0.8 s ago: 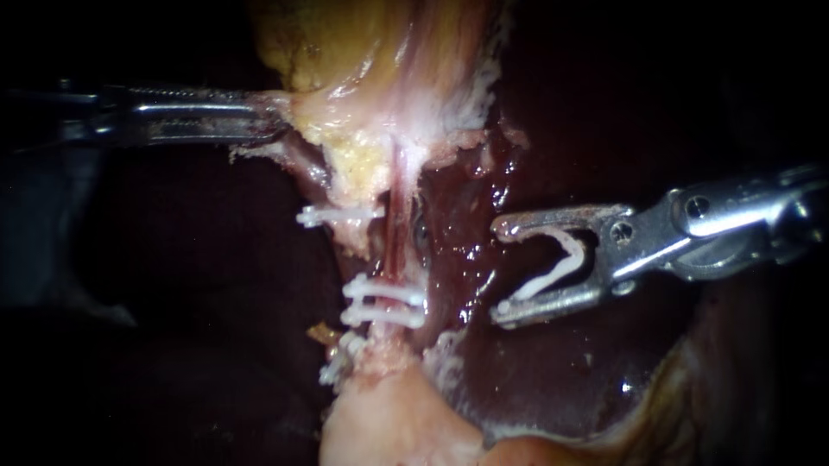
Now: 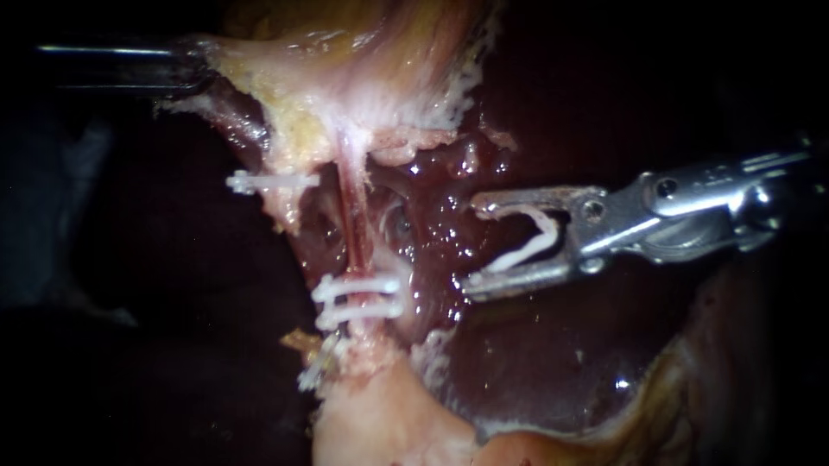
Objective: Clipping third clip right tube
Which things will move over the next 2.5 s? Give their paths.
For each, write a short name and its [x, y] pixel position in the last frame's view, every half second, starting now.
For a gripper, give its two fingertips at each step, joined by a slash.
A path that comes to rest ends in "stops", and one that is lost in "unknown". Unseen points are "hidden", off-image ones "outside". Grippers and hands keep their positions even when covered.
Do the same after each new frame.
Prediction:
white surgical clip: [518, 239] [414, 210] [376, 224] [349, 231] [342, 226] [339, 224]
right gripper: [471, 203]/[464, 291] [370, 179]/[358, 247] [323, 196]/[313, 265] [290, 205]/[283, 272] [282, 204]/[275, 260] [278, 207]/[272, 252]

